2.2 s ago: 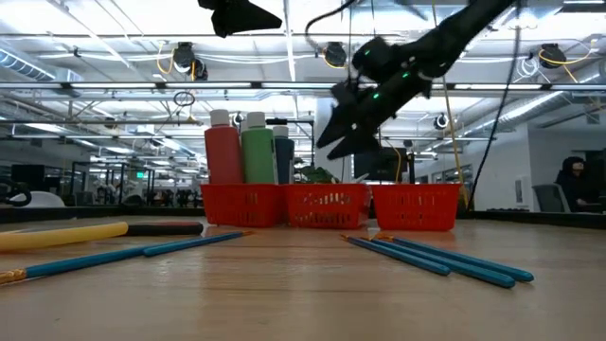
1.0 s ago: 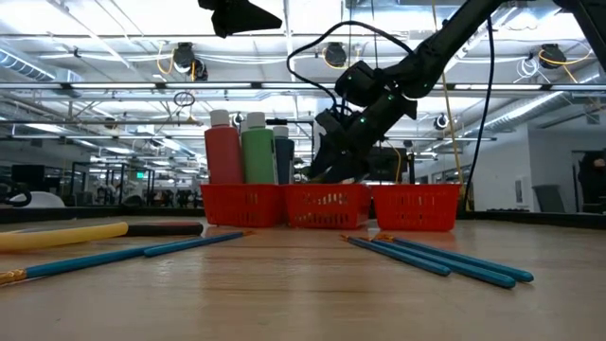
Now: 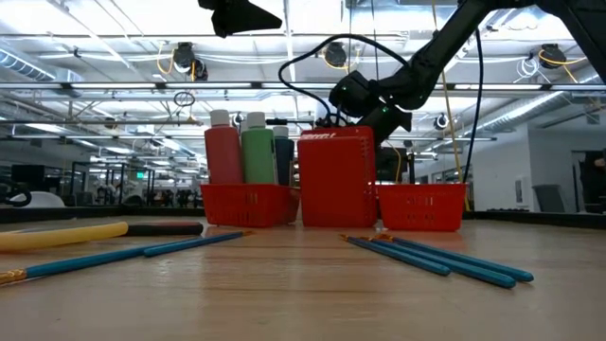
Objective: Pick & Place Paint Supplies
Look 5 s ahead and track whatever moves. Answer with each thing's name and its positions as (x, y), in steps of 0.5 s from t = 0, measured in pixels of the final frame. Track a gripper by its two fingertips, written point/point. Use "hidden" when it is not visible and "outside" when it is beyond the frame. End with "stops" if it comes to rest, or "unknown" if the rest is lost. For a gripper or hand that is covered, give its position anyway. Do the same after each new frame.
red plastic basket: (337, 177) (337, 177) (334, 177) (330, 177) (328, 177) (321, 201) (320, 206) stops
blue paintbrush: (397, 255) (397, 255) (397, 255) (397, 255) (397, 255) (379, 174) (389, 205) (407, 263) (314, 294) (220, 324) (187, 326)
robot's right gripper: (313, 190)/(313, 190) (310, 148)/(310, 148) (336, 136)/(336, 136) (338, 145)/(338, 145) (336, 154)/(336, 154) (347, 170)/(347, 170) (336, 146)/(336, 146) (332, 134)/(333, 137) (343, 152)/(344, 157) (335, 147)/(337, 151) (318, 169)/(319, 170)

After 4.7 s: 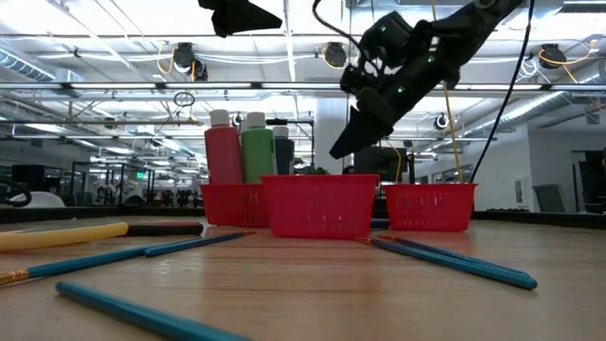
blue paintbrush: (175, 327) (194, 325) (227, 322) stops
robot's right gripper: (334, 151)/(337, 154) (316, 191)/(318, 191) (314, 218)/(317, 217) (348, 218)/(351, 215) (370, 212)/(371, 212) (377, 222)/(374, 221) (386, 216)/(387, 213) (379, 209)/(378, 207) (385, 222)/(384, 221) (393, 223)/(393, 223) (388, 185)/(388, 185)

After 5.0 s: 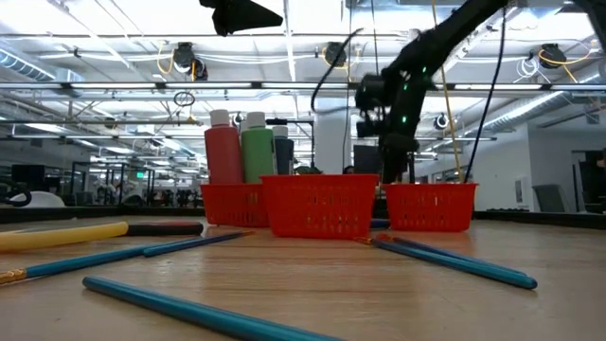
red plastic basket: (430, 207) (430, 207) (430, 207) (430, 207) (430, 207) (430, 207) (442, 200) (484, 207) (483, 207) (475, 207) (475, 207)
blue paintbrush: hidden hidden (401, 160) (411, 185) (427, 210) (429, 214) (441, 207) (478, 214) (478, 214) (472, 214) (472, 214)
robot's right gripper: (388, 185)/(388, 185) (435, 141)/(435, 141) (429, 171)/(429, 171) (431, 174)/(436, 178) (424, 158)/(431, 162) (458, 178)/(470, 182) (453, 193)/(463, 196) (467, 188)/(468, 188) (473, 189)/(475, 190) (435, 165)/(446, 170) (390, 142)/(386, 145)

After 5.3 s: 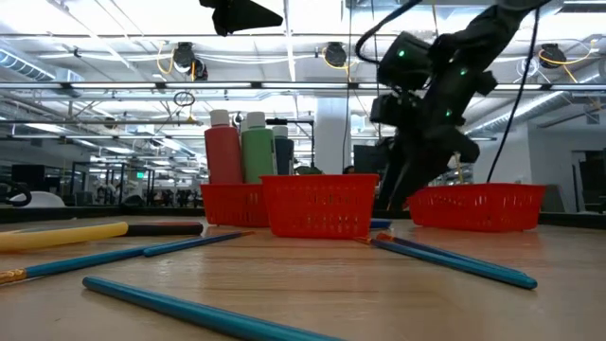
red plastic basket: (475, 207) (475, 207) (490, 207) stops
blue paintbrush: (453, 256) (453, 256) (456, 256) (456, 256) (456, 256) (457, 256) (463, 256) stops
blue paintbrush: (472, 214) (472, 214) (487, 214) stops
blue-handled scissors: (365, 224) (365, 224) (384, 223) (363, 188) (342, 154) (334, 164) (335, 203) (336, 208) stops
robot's right gripper: (393, 194)/(384, 193) (392, 230)/(382, 227) (393, 228)/(392, 228) (374, 187)/(374, 187) (352, 109)/(351, 109) (360, 166)/(358, 166) (356, 174)/(338, 169) (329, 111)/(321, 107) (356, 183)/(351, 180) (355, 221)/(349, 217) (371, 220)/(365, 215)

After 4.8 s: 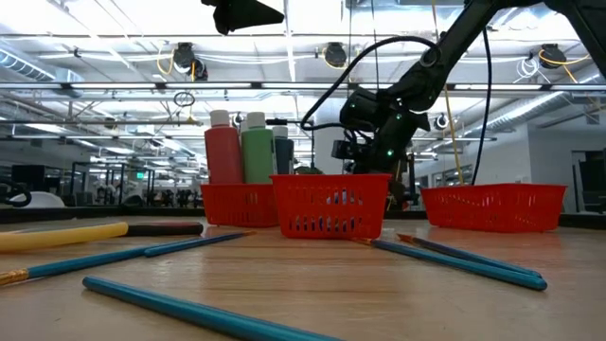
blue paintbrush: (453, 262) (453, 262) (453, 262) (453, 262) (453, 262) (453, 262) (456, 262) (268, 253) (257, 249) stops
blue paintbrush: (468, 256) (468, 256) (468, 256) (468, 256) (468, 256) (468, 256) (468, 256) (358, 257) stops
green-handled scissors: hidden hidden hidden hidden hidden (329, 128) (402, 183) (535, 247) (536, 248) (536, 248) (530, 247)
robot's right gripper: (363, 224)/(357, 219) (365, 200)/(361, 196) (374, 224)/(370, 222) (376, 228)/(374, 226) (365, 196)/(363, 194) (348, 130)/(343, 128) (367, 144)/(367, 143) (366, 111)/(359, 109) (548, 49)/(490, 66) outside outside

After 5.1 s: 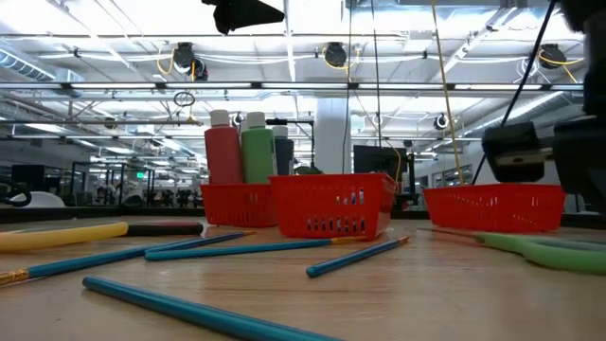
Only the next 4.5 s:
green-handled scissors: (528, 247) (528, 196) (437, 104) (356, 153) (339, 197) (339, 197) (337, 197) (331, 199) stops
robot's right gripper: outside outside (453, 85)/(450, 84) (374, 144)/(372, 144) (364, 153)/(350, 150) (343, 105)/(342, 106) (365, 205)/(365, 205) (344, 205)/(344, 205) (342, 208)/(342, 208) (419, 146)/(419, 146)

